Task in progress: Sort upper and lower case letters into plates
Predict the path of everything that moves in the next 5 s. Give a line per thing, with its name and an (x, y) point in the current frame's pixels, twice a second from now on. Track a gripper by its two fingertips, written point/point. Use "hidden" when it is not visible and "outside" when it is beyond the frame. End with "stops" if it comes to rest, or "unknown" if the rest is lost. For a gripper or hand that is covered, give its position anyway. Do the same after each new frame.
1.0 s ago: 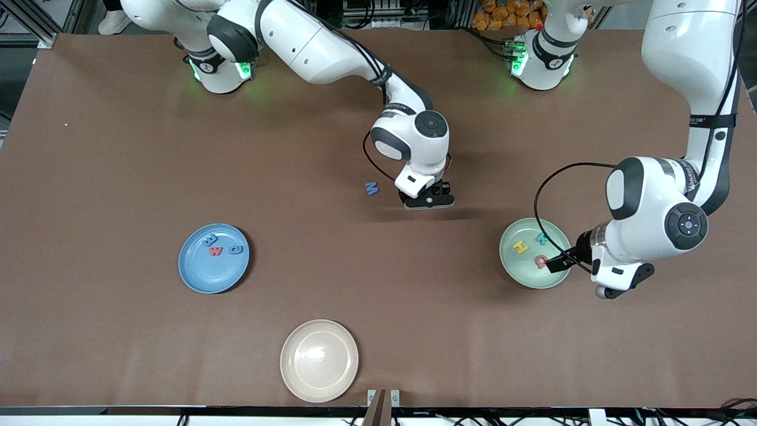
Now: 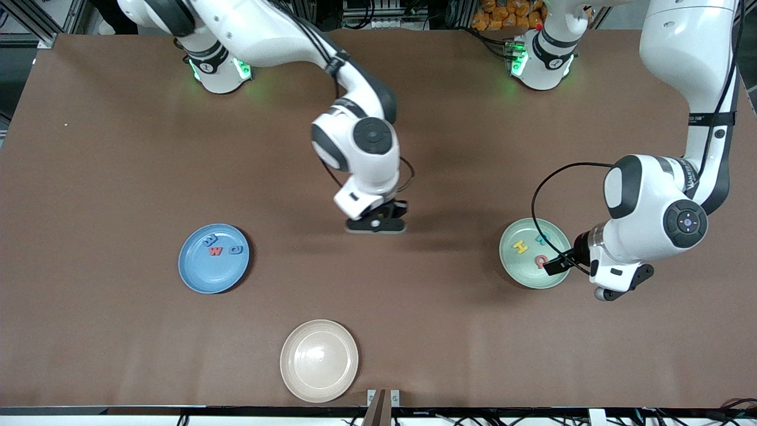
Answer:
robot's left gripper: (547, 267)/(575, 250) (504, 258)/(534, 242) (427, 224)/(459, 213) (373, 206)/(400, 191) (355, 198)/(378, 181) (360, 201)/(383, 185) (363, 200)/(378, 189) (363, 198)/(376, 188) (363, 195)/(372, 189) (375, 209)/(384, 203) (444, 248)/(454, 242)
robot's right gripper: (371, 223)/(381, 223) (260, 229)/(271, 229) (188, 243)/(198, 243) (189, 244)/(205, 245) (162, 239)/(197, 240) (121, 210)/(163, 210) (92, 189)/(137, 189) (70, 179)/(116, 180) (55, 169)/(102, 171) (68, 165)/(114, 166) (66, 150)/(114, 150)

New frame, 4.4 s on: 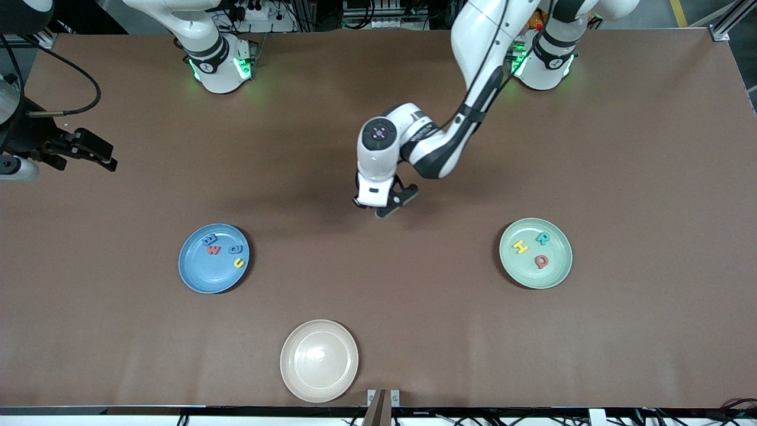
blue letter M: hidden hidden hidden hidden hidden hidden (554, 251) (538, 245) (531, 242) stops
robot's left gripper: (371, 205)/(380, 199) (437, 246)/(447, 240) (448, 250)/(458, 244) (448, 250)/(458, 244) (448, 250)/(458, 244) (494, 257)/(506, 253) (551, 262)/(562, 258) (541, 261)/(559, 256) (539, 264)/(571, 254) (553, 260)/(586, 250) (577, 244)/(615, 232)
robot's right gripper: (67, 166)/(114, 167) (65, 151)/(113, 151) (70, 149)/(119, 148) (73, 149)/(121, 148) stops

